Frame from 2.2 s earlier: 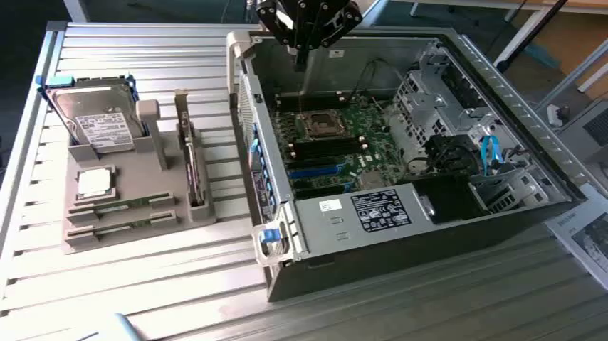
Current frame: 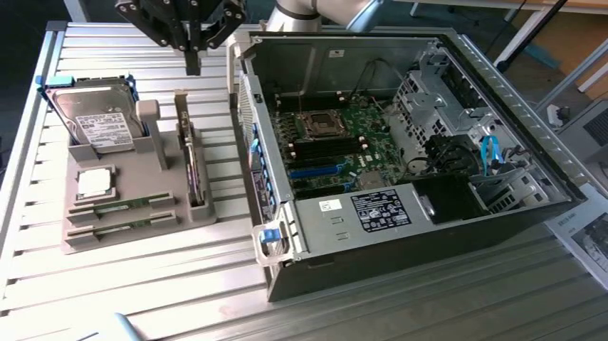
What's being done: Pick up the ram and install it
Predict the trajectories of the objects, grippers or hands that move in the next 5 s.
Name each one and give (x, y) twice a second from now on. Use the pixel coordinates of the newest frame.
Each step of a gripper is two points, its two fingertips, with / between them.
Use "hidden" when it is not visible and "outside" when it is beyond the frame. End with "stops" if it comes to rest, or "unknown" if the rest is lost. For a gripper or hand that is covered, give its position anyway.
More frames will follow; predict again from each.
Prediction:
black two-finger gripper: (190, 75)/(197, 75) (167, 76)/(174, 76) (143, 76)/(151, 76) (124, 79)/(132, 79) (115, 86)/(123, 86) (111, 94)/(119, 94) (109, 102)/(118, 102) (109, 114)/(118, 114) (109, 126)/(118, 126) (109, 139)/(118, 139) (109, 151)/(118, 151)

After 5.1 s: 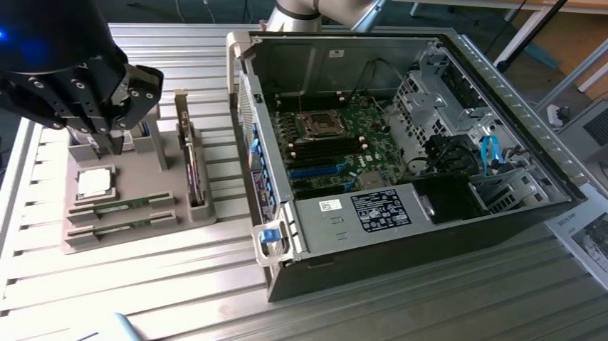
black two-finger gripper: (109, 153)/(118, 153) (109, 154)/(118, 154) (109, 154)/(118, 154) (109, 154)/(118, 154) (109, 155)/(118, 154) (108, 155)/(117, 154) (107, 156)/(116, 153) (107, 156)/(116, 153) (108, 159)/(116, 155) (109, 163)/(117, 158) (110, 167)/(118, 162)

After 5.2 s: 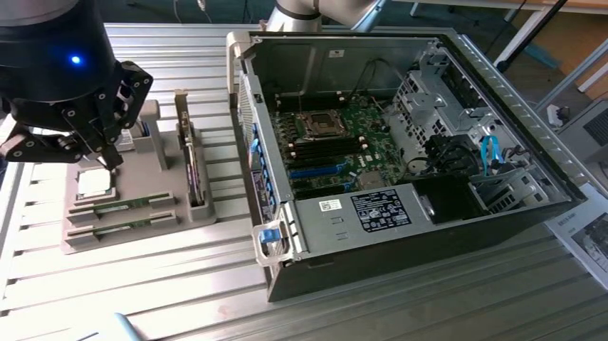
black two-finger gripper: (110, 169)/(118, 163) (110, 170)/(117, 164) (110, 172)/(117, 166) (110, 174)/(116, 167) (110, 176)/(115, 169) (110, 177)/(115, 170) (110, 178)/(114, 170) (111, 179)/(113, 171) (110, 182)/(111, 174) (109, 188)/(110, 177) (107, 191)/(108, 177)

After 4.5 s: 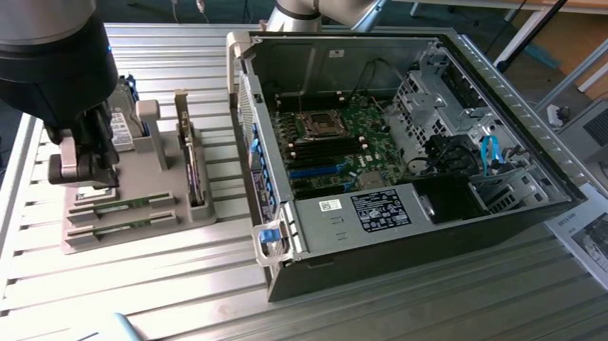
black two-finger gripper: (109, 188)/(110, 177) (107, 191)/(108, 177) (101, 192)/(103, 178) (104, 198)/(106, 183) (107, 202)/(109, 188) (110, 205)/(111, 191) (112, 208)/(112, 194) (114, 212)/(114, 198) (117, 216)/(116, 202) (119, 220)/(117, 206) (121, 224)/(119, 210)

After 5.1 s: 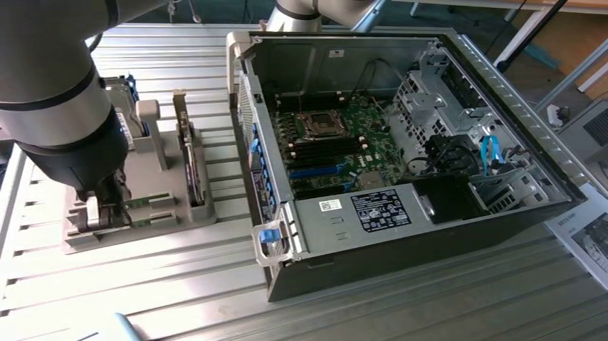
black two-finger gripper: (122, 224)/(120, 210) (123, 227)/(121, 213) (125, 230)/(122, 216) (126, 233)/(123, 219) (126, 236)/(123, 222) (127, 237)/(124, 223) (127, 236)/(124, 222) (127, 234)/(124, 222) (127, 233)/(124, 222) stops

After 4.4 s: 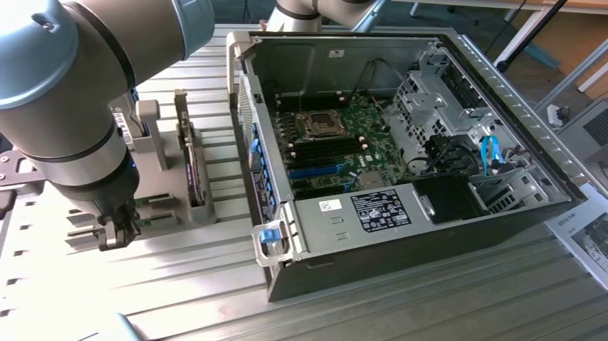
green RAM stick: (122, 226) (122, 226) (122, 226) (122, 226) (122, 226) (122, 226) (121, 225) (120, 222) (117, 217) (111, 209) (103, 200)
black two-finger gripper: (127, 231)/(124, 222) (127, 229)/(125, 221) (127, 226)/(125, 220) (126, 225)/(125, 220) (126, 225)/(125, 220) (126, 225)/(125, 220) (126, 224)/(125, 219) (125, 221)/(124, 216) (121, 216)/(120, 212) (116, 208)/(116, 204) (110, 199)/(109, 194)

